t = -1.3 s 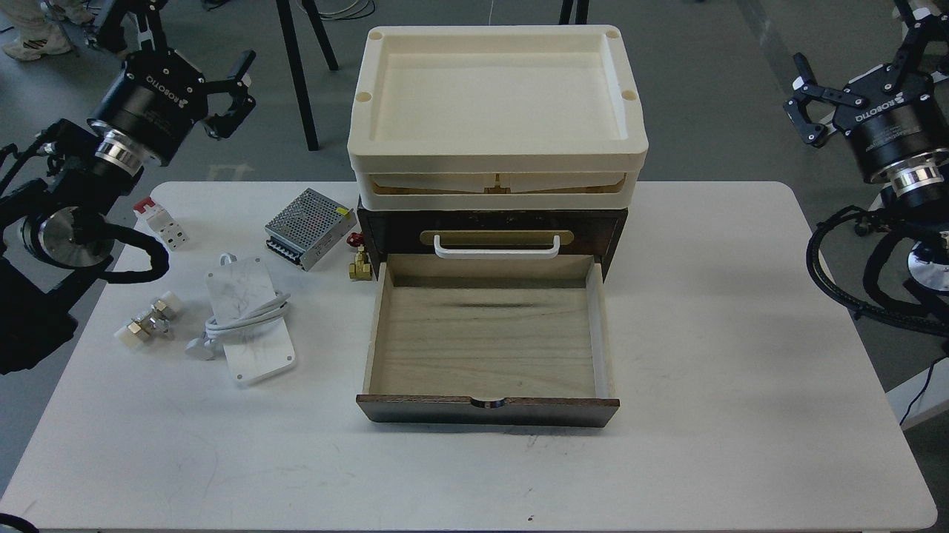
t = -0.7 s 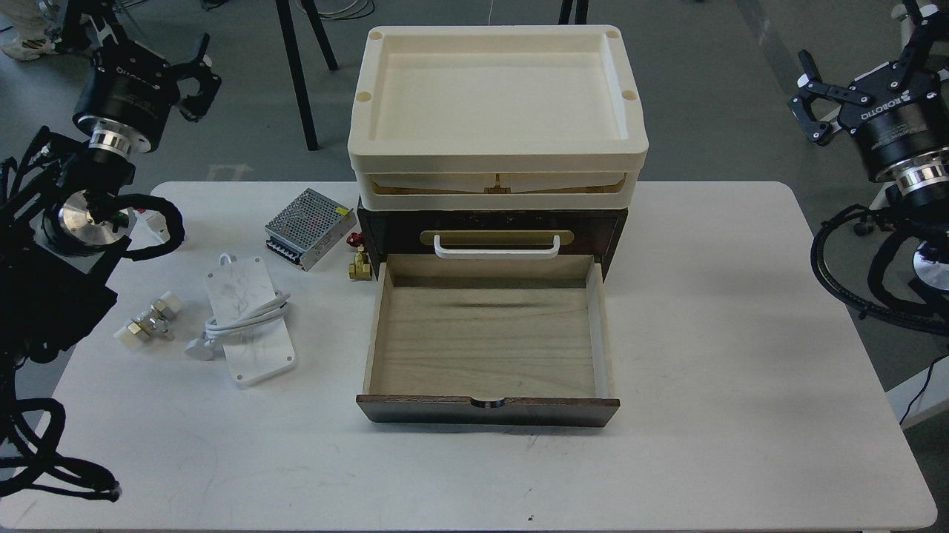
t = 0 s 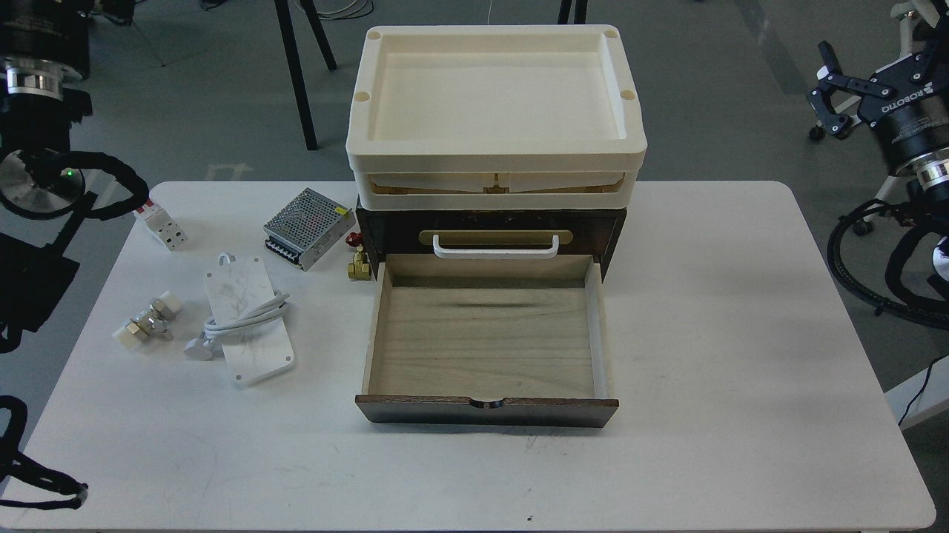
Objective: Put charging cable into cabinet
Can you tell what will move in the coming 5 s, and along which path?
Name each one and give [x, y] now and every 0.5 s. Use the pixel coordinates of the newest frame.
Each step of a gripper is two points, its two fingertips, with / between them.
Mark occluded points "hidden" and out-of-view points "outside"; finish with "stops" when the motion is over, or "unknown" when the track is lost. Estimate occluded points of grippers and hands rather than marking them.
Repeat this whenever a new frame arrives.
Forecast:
white power strip with coiled cable: [248, 321] [248, 321] [248, 321] [248, 321] [248, 321] [251, 315] [308, 319] [392, 317] [468, 310] [468, 318] [477, 332]
robot's left gripper: outside [303, 34]/[309, 78] [231, 323]/[192, 281] [271, 327]/[235, 295] [264, 324]/[245, 305] [251, 316]/[251, 316] [251, 290]/[251, 290] [447, 311]/[447, 311] [457, 296]/[455, 296] [466, 291]/[435, 291] [388, 221]/[360, 237]
robot's right gripper: outside/[830, 43] outside/[860, 48] [946, 25]/[851, 78] outside/[856, 83] [945, 41]/[853, 92] [945, 46]/[854, 96] [948, 46]/[857, 97] outside/[867, 101] outside/[868, 108] stops

